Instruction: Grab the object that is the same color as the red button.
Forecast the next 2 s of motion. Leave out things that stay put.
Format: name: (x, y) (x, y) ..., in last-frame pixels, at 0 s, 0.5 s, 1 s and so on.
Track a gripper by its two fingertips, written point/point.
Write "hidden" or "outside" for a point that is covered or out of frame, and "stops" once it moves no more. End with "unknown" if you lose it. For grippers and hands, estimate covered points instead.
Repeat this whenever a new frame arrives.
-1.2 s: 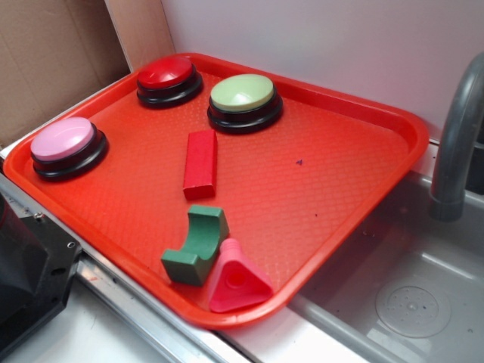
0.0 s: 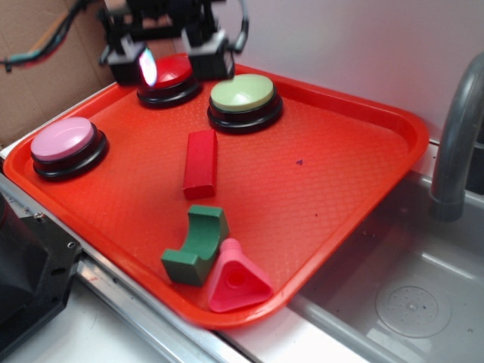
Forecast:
red rectangular block: (200, 164) (200, 164) (200, 164) (194, 166) (188, 169)
robot's right gripper: (150, 87)/(211, 80) (140, 129)/(196, 121) (145, 144)/(201, 135) (173, 175)/(225, 165) (184, 179)/(224, 174)

